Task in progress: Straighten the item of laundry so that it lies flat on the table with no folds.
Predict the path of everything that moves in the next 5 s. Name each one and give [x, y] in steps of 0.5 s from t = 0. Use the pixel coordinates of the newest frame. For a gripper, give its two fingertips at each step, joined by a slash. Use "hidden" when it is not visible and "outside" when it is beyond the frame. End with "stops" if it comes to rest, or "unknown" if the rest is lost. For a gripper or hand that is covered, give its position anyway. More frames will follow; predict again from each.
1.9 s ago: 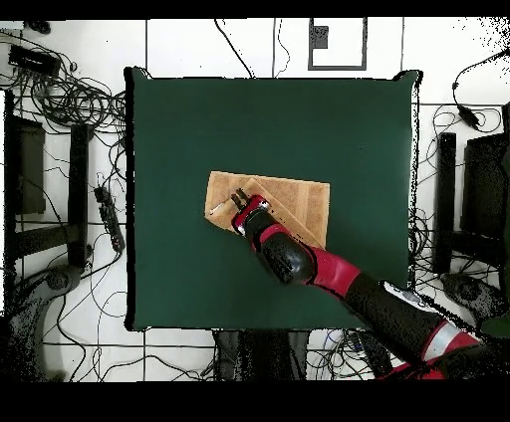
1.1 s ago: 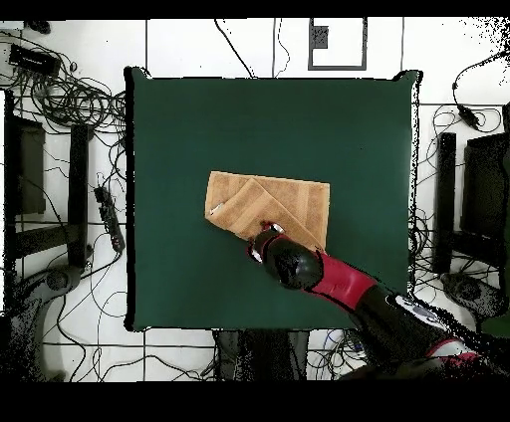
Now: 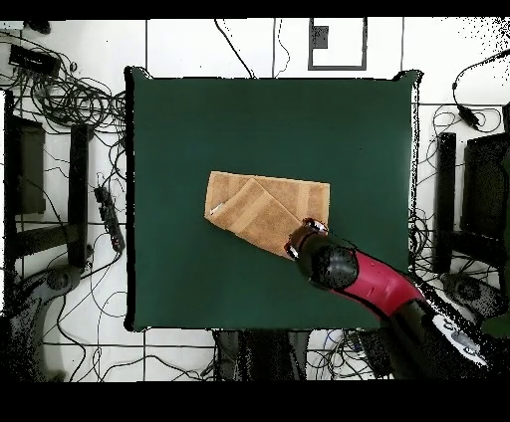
gripper: [291, 237]/[301, 225] [292, 225]/[302, 214] [290, 220]/[299, 209] [290, 219]/[300, 209] [289, 219]/[299, 209] [286, 217]/[296, 206] [280, 217]/[290, 206] [281, 221]/[291, 210] [281, 221]/[291, 210] [285, 217]/[288, 213] [287, 215]/[287, 215]

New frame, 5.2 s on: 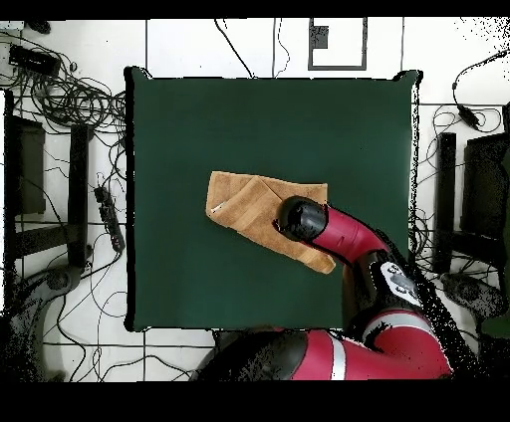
tan towel: [274, 216] [275, 215] [275, 215] [275, 215] [275, 215] [275, 215] [273, 213] [268, 209] [258, 202] [252, 199] [249, 197]
gripper: [287, 215]/[287, 215] [284, 219]/[293, 209] [284, 219]/[293, 209] [284, 219]/[293, 209] [283, 218]/[293, 208] [281, 216]/[292, 207] [279, 214]/[290, 205] [272, 205]/[284, 197] [261, 198]/[273, 190] [254, 195]/[265, 186] [253, 195]/[263, 185]

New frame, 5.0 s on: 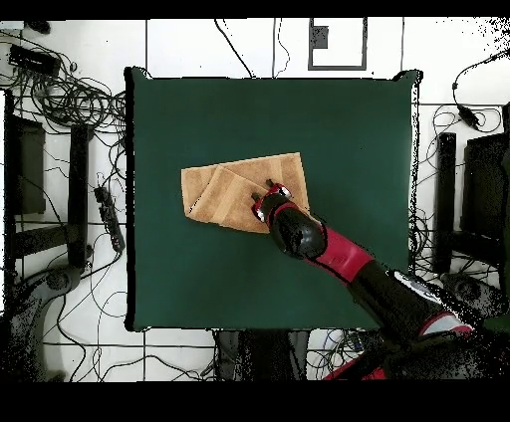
gripper: [253, 195]/[263, 185] [253, 195]/[263, 185] [254, 197]/[263, 186] [255, 199]/[264, 188] [256, 200]/[265, 189] [256, 201]/[265, 189] [259, 198]/[260, 197] [259, 198]/[260, 198] [260, 198]/[260, 198] [258, 202]/[267, 190] [260, 202]/[269, 191]

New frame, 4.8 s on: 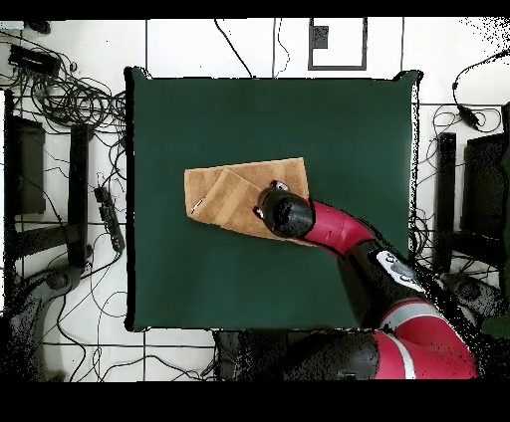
tan towel: [252, 201] [253, 202] [253, 203] [253, 203] [253, 203] [253, 203] [259, 202] [261, 202] [261, 205] [256, 211] [254, 218]
gripper: [259, 202]/[268, 190] [266, 204]/[275, 193] [266, 211]/[275, 200] [265, 213]/[273, 202] [268, 212]/[268, 212] [269, 212]/[269, 212] [280, 218]/[280, 218] [284, 228]/[284, 228] [268, 236]/[268, 236] [255, 248]/[255, 248] [246, 272]/[246, 272]

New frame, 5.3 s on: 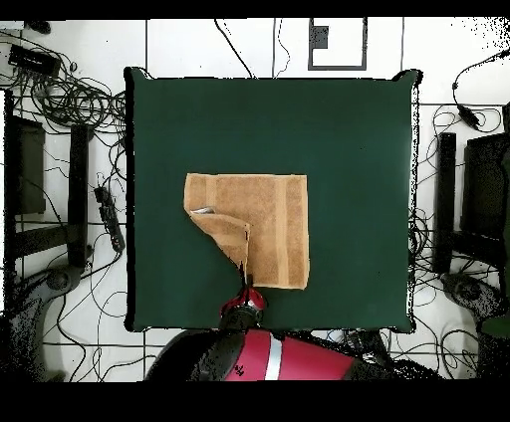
gripper: [246, 279]/[246, 279] [243, 279]/[243, 279] [243, 278]/[243, 278] [242, 271]/[242, 271] [242, 267]/[242, 267] [245, 258]/[245, 258] [255, 254]/[255, 254] [265, 245]/[268, 244] [266, 245]/[271, 242] [270, 256]/[279, 250] [282, 271]/[293, 263]

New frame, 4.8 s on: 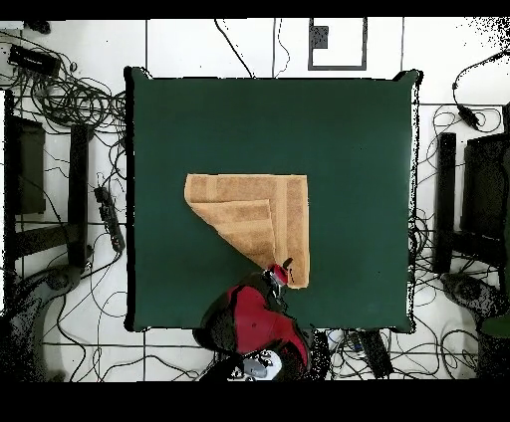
gripper: [278, 270]/[289, 263] [293, 254]/[306, 247] [305, 223]/[320, 216] [292, 200]/[307, 194] [274, 194]/[289, 187] [254, 212]/[268, 204] [244, 219]/[256, 210] [241, 219]/[253, 210] [252, 216]/[264, 206] [255, 215]/[266, 206] [256, 214]/[267, 206]

